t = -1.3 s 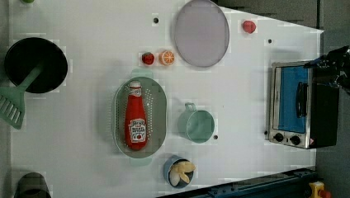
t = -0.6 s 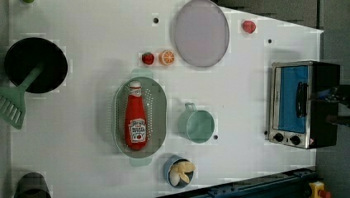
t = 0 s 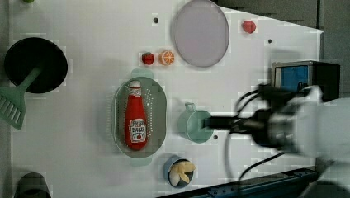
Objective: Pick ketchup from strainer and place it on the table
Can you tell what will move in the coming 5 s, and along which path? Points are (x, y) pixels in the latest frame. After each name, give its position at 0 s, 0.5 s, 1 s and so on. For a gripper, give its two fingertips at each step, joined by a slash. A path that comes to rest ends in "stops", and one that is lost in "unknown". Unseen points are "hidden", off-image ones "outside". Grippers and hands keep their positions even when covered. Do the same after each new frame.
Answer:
red ketchup bottle: (136, 118) (136, 118) (136, 118) (135, 118) (138, 114) (136, 115) (145, 116) (169, 101) (222, 60) (269, 48) (279, 60)
black robot gripper: (203, 123)/(225, 125) (165, 129)/(182, 133) (134, 136)/(147, 140) (125, 140)/(138, 140) (127, 129)/(143, 129) (125, 129)/(142, 129) (132, 132)/(151, 134) (152, 117)/(174, 121) (206, 72)/(228, 83) (258, 56)/(278, 68) (268, 68)/(286, 76)

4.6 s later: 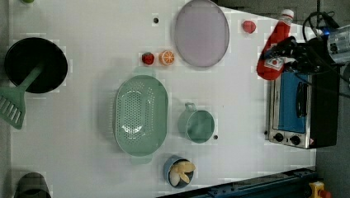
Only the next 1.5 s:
red ketchup bottle: (275, 47) (279, 62) (254, 80) (234, 86)
black robot gripper: (264, 55)/(283, 67) (269, 70)/(287, 78) (246, 86)/(262, 93) (225, 92)/(240, 98)

